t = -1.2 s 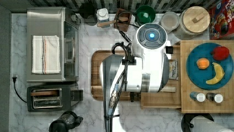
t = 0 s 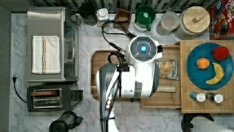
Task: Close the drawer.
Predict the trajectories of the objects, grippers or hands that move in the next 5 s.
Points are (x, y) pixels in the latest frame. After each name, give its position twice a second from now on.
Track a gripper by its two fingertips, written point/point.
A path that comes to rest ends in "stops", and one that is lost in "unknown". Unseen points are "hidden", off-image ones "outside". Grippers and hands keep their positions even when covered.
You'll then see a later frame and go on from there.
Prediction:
wooden drawer with black handle: (162, 76) (162, 76) (162, 76) (162, 76) (162, 76) (166, 76) (173, 76) (187, 76) (196, 76) (200, 76) (200, 76)
gripper: (141, 64)/(125, 56) (132, 67)/(116, 62) (116, 68)/(110, 67) (111, 74)/(108, 73) (124, 74)/(121, 74) (138, 75)/(135, 75) (144, 76)/(141, 76) (158, 75)/(155, 75) (172, 74)/(169, 75) stops

